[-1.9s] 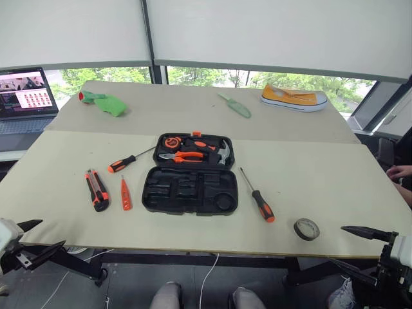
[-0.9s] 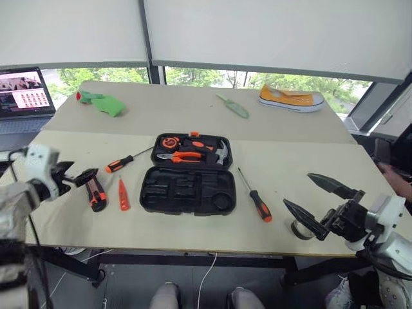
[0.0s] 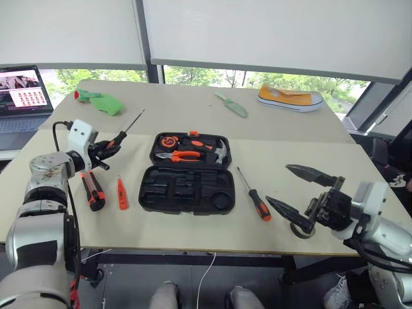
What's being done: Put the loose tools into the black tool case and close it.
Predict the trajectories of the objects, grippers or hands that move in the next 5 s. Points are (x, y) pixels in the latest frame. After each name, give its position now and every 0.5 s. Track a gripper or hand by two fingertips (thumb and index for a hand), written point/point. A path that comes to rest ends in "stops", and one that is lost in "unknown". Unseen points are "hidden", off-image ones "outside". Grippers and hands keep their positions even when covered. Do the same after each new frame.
black and orange screwdriver: (122, 135) (183, 167) (181, 172) (182, 174) (182, 174) (183, 175) (183, 175) (183, 176) (181, 176) (176, 177) (175, 177)
black and orange screwdriver: (256, 199) (256, 198) (258, 199) (258, 199) (258, 198) (259, 199) (259, 199) (258, 199) (252, 188) (236, 160) (206, 166)
left gripper: (114, 142)/(121, 147) (165, 164)/(165, 169) (167, 166)/(168, 171) (172, 159)/(175, 164) (185, 167)/(185, 171) (188, 168)/(188, 171) (174, 176)/(176, 189) (156, 185)/(161, 210) (147, 184)/(154, 212) (137, 174)/(150, 197) (133, 177)/(149, 197)
right gripper: (285, 165)/(266, 196) (265, 157)/(252, 187) (267, 157)/(255, 186) (271, 158)/(259, 185) (277, 166)/(264, 189) (286, 170)/(269, 189) (284, 179)/(265, 196) (279, 189)/(258, 204) (263, 187)/(246, 197) (243, 159)/(235, 169) (218, 163)/(215, 173)
human hand on the right: (409, 189)/(407, 185) (404, 192)/(401, 185) (398, 192)/(393, 186) (397, 196)/(391, 189) (395, 193)/(389, 185) (398, 196)/(392, 187) (401, 195)/(395, 187) (402, 193)/(397, 186) (400, 190)/(395, 184) (394, 185)/(388, 178) (393, 184)/(387, 177)

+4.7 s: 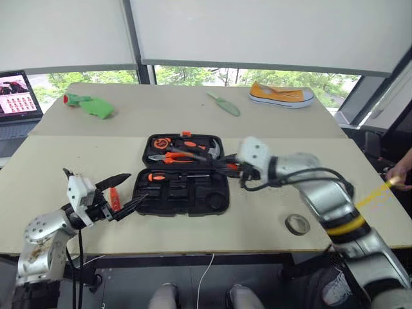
black and orange screwdriver: (210, 161) (204, 169) (198, 177) (196, 183) (195, 183) (193, 183) (193, 183) (194, 183) (193, 183) (195, 183) (197, 183)
left gripper: (131, 174)/(148, 194) (134, 178)/(150, 198) (136, 181)/(152, 202) (136, 183)/(152, 204) (135, 182)/(151, 203) (103, 187)/(123, 205) (50, 202)/(77, 211) (47, 211)/(77, 211) (96, 197)/(125, 195) (106, 199)/(124, 196) (109, 199)/(120, 198)
right gripper: (221, 159)/(218, 169) (216, 166)/(214, 176) (212, 173)/(210, 182) (206, 171)/(203, 183) (189, 176)/(189, 180) (195, 172)/(195, 180) (224, 163)/(220, 184) (239, 164)/(230, 195) (238, 165)/(231, 197) (240, 168)/(234, 201) (240, 167)/(235, 201)
human hand on the right: (393, 184)/(387, 177) (394, 184)/(388, 177) (395, 184)/(389, 178) (394, 183)/(388, 176) (395, 184)/(389, 178) (394, 166)/(389, 160) (382, 137)/(379, 131) (356, 131)/(350, 127) (355, 142)/(348, 139) (350, 135)/(343, 131) outside

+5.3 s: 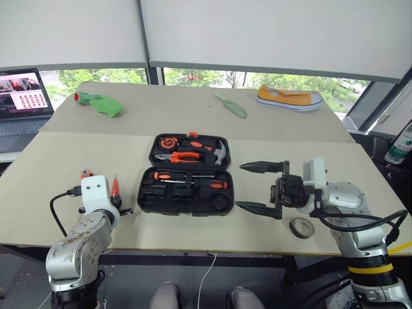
orange voltage tester pen: (115, 192) (144, 178) (164, 180) (169, 185) (168, 185) (169, 185) (168, 186) stops
left gripper: (111, 198)/(119, 198) (136, 178)/(142, 185) (156, 177)/(158, 185) (163, 180)/(163, 187) (164, 177)/(164, 183) (168, 171)/(168, 177) (169, 177)/(168, 181) (145, 190)/(150, 192) (81, 211)/(102, 213) (17, 252)/(52, 240) (44, 226)/(77, 214)
right gripper: (239, 167)/(234, 203) (244, 158)/(237, 194) (246, 161)/(238, 196) (247, 164)/(239, 198) (247, 165)/(239, 199) (250, 167)/(241, 200) (253, 168)/(244, 200) (255, 170)/(244, 202) (254, 175)/(245, 208) (252, 182)/(245, 215) (247, 177)/(240, 211)

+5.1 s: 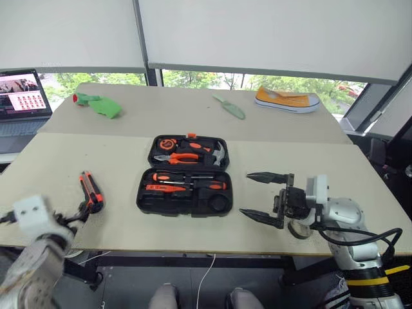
orange and black utility knife: (91, 192) (89, 193) (118, 166) (164, 194) (169, 198) (173, 201) (174, 201) (175, 202) (175, 204) stops
left gripper: (55, 213)/(87, 205) (82, 198)/(104, 196) (111, 165)/(122, 176) (154, 186)/(156, 206) (157, 190)/(156, 207) (162, 194)/(162, 210) (169, 188)/(166, 192) (172, 192)/(170, 196) (176, 197)/(174, 200) (156, 184)/(163, 208) (156, 199)/(162, 229)
right gripper: (246, 175)/(239, 210) (243, 174)/(234, 208) (252, 178)/(244, 211) (255, 183)/(249, 218) (254, 183)/(247, 218) (254, 180)/(245, 212) (253, 178)/(244, 208) (253, 178)/(243, 207) (252, 178)/(242, 207) (302, 206)/(280, 226) (330, 225)/(311, 250)
human hand on the right: outside outside outside outside outside outside outside outside outside (344, 125)/(339, 120) (347, 137)/(342, 134)

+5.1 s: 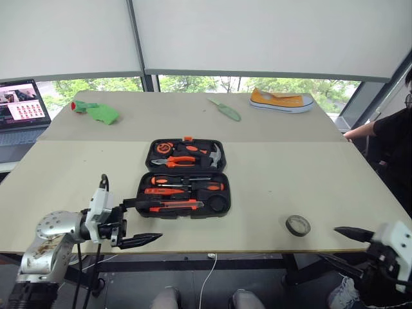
black and orange screwdriver: (176, 180) (182, 180) (180, 179) (178, 179) (178, 179) (176, 179) (175, 179) (186, 187) (197, 196) (203, 201) (203, 201)
black and orange screwdriver: (194, 186) (199, 187) (198, 186) (196, 185) (196, 185) (195, 185) (194, 185) (205, 195) (217, 204) (223, 210) (222, 209)
orange voltage tester pen: (165, 191) (169, 191) (168, 191) (165, 190) (165, 190) (165, 190) (163, 191) (174, 200) (185, 209) (191, 215) (191, 215)
orange and black utility knife: (172, 205) (176, 206) (175, 206) (173, 205) (173, 205) (172, 205) (170, 205) (181, 216) (192, 227) (199, 234) (199, 233)
roll of black tape: (298, 225) (305, 230) (282, 221) (219, 198) (220, 200) (219, 201) (217, 202) (230, 214) (244, 226) (252, 234) (251, 233)
black tool case: (183, 179) (189, 179) (187, 179) (185, 178) (185, 178) (184, 178) (183, 178) (194, 187) (206, 196) (212, 202) (212, 201)
left gripper: (158, 203)/(163, 234) (166, 206)/(171, 240) (158, 209)/(164, 241) (156, 198)/(165, 225) (164, 188)/(175, 217) (146, 179)/(155, 199) (128, 162)/(127, 166) (144, 172)/(145, 176) (160, 182)/(163, 186) (161, 181)/(168, 188) (163, 169)/(171, 174)
right gripper: (333, 229)/(317, 254) (300, 230)/(292, 245) (279, 221)/(275, 227) (215, 199)/(210, 206) (219, 199)/(216, 207) (226, 180)/(224, 196) (230, 156)/(230, 159) (238, 170)/(238, 173) (246, 184)/(245, 187) (259, 185)/(253, 192) (260, 172)/(251, 179)
human hand on the right: (348, 140)/(342, 137) (358, 142)/(352, 137) (365, 148)/(358, 143) (408, 192)/(404, 187) (405, 191)/(400, 186) stops

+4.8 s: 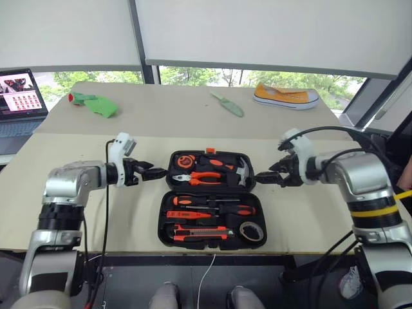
orange voltage tester pen: (191, 215) (191, 215) (191, 207) hidden hidden hidden hidden hidden hidden hidden hidden
orange and black utility knife: (198, 233) (199, 233) (200, 221) hidden hidden hidden hidden hidden hidden hidden hidden
roll of black tape: (251, 232) (252, 233) (251, 221) hidden hidden hidden hidden hidden hidden hidden hidden
black tool case: (212, 201) (212, 201) (212, 190) (213, 199) (214, 209) (212, 212) (209, 203) (210, 196) (208, 195) (206, 196) (204, 196)
left gripper: (154, 165)/(168, 172) (176, 173)/(176, 176) (177, 167)/(175, 171) (161, 174)/(163, 180) (145, 181)/(151, 189) (158, 180)/(161, 185) (165, 184)/(165, 188) (172, 179)/(172, 182) (203, 183)/(203, 186) (207, 189)/(207, 191) (210, 190)/(209, 192)
right gripper: (268, 169)/(254, 178) (248, 177)/(247, 180) (248, 169)/(248, 173) (262, 186)/(260, 192) (276, 204)/(273, 211) (260, 229)/(258, 234) (243, 223)/(242, 226) (247, 207)/(247, 209) (243, 207)/(243, 209) (229, 214)/(229, 216) (223, 216)/(223, 218)

